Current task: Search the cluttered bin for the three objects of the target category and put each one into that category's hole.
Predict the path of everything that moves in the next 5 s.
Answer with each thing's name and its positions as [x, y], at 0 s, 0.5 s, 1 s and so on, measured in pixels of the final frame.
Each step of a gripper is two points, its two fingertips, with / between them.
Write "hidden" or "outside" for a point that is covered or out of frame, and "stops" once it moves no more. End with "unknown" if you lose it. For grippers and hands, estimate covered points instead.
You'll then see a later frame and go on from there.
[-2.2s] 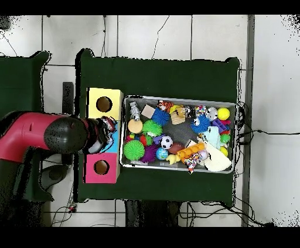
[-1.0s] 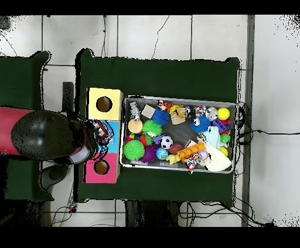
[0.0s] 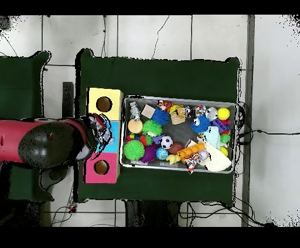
robot gripper: [105, 127]/[100, 134] [104, 127]/[99, 135] [107, 127]/[102, 135] [108, 125]/[103, 133] [107, 123]/[103, 131] [108, 123]/[103, 131] [109, 123]/[104, 131] [109, 124]/[105, 131] [110, 124]/[105, 131] stops

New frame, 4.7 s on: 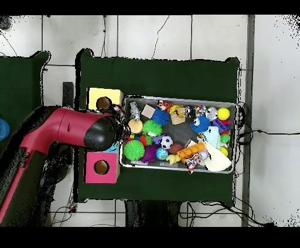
robot gripper: [116, 122]/[111, 130] [110, 123]/[105, 131] [106, 124]/[102, 131] [106, 125]/[101, 133] [106, 126]/[101, 134] [106, 127]/[102, 134] [107, 125]/[102, 132] [107, 123]/[102, 130] [109, 123]/[104, 130] [112, 124]/[107, 131] [113, 126]/[109, 133]

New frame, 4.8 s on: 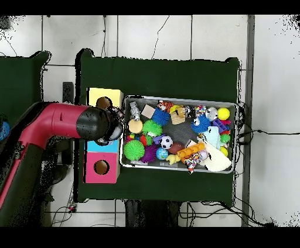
robot gripper: [113, 125]/[109, 132] [113, 127]/[109, 135] [113, 130]/[109, 138] [114, 131]/[110, 139] [113, 131]/[109, 139] [112, 130]/[107, 138] [110, 130]/[105, 137] [110, 130]/[105, 137] [109, 130]/[104, 137] [106, 131]/[102, 138] [106, 131]/[101, 139]

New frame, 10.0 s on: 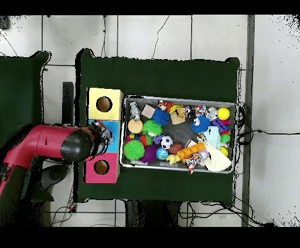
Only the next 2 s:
robot gripper: [104, 131]/[99, 139] [105, 131]/[101, 138] [107, 127]/[102, 135] [106, 121]/[101, 132] [106, 120]/[101, 131]

